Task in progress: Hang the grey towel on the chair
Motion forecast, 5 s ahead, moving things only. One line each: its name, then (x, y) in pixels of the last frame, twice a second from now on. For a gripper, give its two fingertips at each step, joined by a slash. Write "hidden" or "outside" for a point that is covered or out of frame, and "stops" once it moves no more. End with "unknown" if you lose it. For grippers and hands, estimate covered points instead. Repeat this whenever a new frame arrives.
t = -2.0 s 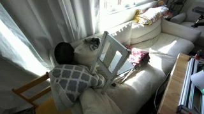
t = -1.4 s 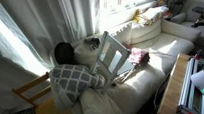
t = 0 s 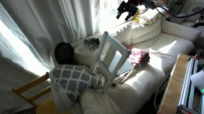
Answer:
grey striped towel: (93, 43) (93, 43) (93, 43) (93, 43) (93, 43) (93, 43) (93, 43) (93, 43) (94, 43) (97, 40) (103, 34)
gripper: (125, 20)/(118, 19) (121, 26)/(112, 24) (114, 31)/(106, 29) (111, 36)/(103, 33) (111, 36)/(103, 33) (109, 39)/(102, 36) (107, 41)/(99, 39) (104, 43)/(98, 41) (100, 40)/(99, 40) (101, 36)/(100, 36) (106, 25)/(105, 25)

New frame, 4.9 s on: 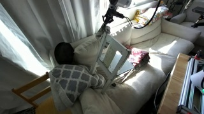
grey striped towel: (103, 34) (104, 29) (105, 24) (106, 20) (107, 21) (108, 22) (111, 26) (113, 29) (113, 36) (113, 40) (114, 45)
gripper: (105, 26)/(104, 26) (107, 19)/(106, 19) (107, 10)/(106, 11) (107, 8)/(106, 8) (108, 8)/(107, 8) (108, 9)/(107, 10) (113, 14)/(113, 14) (115, 16)/(115, 16) (116, 26)/(116, 26) (116, 29)/(116, 29) (118, 36)/(118, 36)

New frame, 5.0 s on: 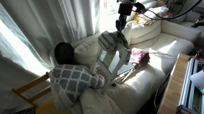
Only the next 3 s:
grey striped towel: (114, 45) (111, 44) (110, 44) stops
gripper: (118, 36)/(118, 36) (114, 38)/(113, 39) (114, 33)/(110, 34) (118, 25)/(113, 28) (123, 15)/(118, 16) (133, 3)/(127, 1) outside

